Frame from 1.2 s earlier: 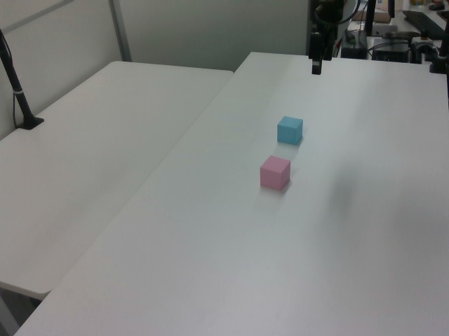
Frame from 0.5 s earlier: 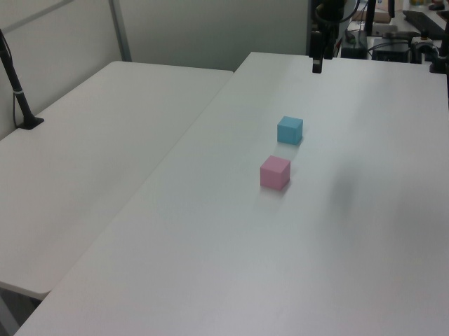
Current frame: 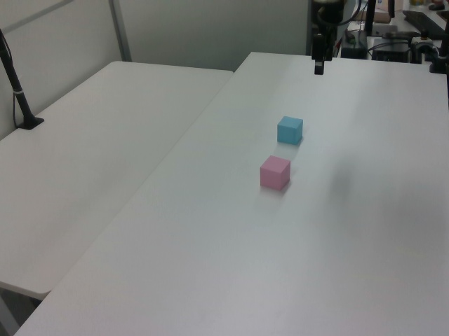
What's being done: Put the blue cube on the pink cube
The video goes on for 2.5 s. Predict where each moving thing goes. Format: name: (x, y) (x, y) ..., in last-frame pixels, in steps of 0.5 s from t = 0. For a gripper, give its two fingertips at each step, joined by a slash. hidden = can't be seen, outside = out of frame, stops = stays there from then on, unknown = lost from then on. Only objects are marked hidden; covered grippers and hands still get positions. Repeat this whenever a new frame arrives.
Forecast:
blue cube: (290, 130) (290, 130) (290, 130) (289, 130) (281, 131) (275, 148)
gripper: (327, 62)/(319, 75) (310, 91)/(301, 104) (301, 118)/(289, 132) (298, 123)/(290, 133) (288, 124)/(282, 133) (280, 142)/(273, 152)

